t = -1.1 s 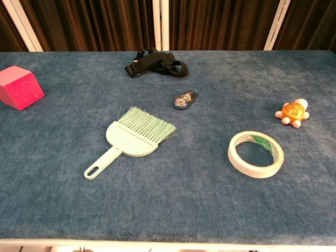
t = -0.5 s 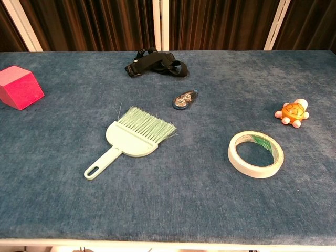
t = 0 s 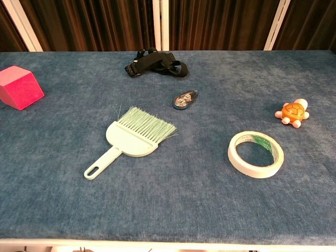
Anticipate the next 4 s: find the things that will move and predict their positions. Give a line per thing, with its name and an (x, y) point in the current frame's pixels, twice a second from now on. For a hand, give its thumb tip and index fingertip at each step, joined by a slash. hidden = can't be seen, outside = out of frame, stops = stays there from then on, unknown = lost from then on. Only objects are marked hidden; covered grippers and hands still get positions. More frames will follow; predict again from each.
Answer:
orange toy turtle: (293, 113) (291, 112) (284, 111) (280, 114) (288, 115) (289, 115) (286, 113) (283, 112) (288, 112)
right robot hand: outside (303, 114)/(278, 80) (292, 114)/(277, 102) (284, 116)/(275, 107) (295, 121)/(280, 103) (296, 128)/(268, 89) (285, 120)/(275, 106) (280, 117)/(273, 106) (298, 121)/(279, 83)

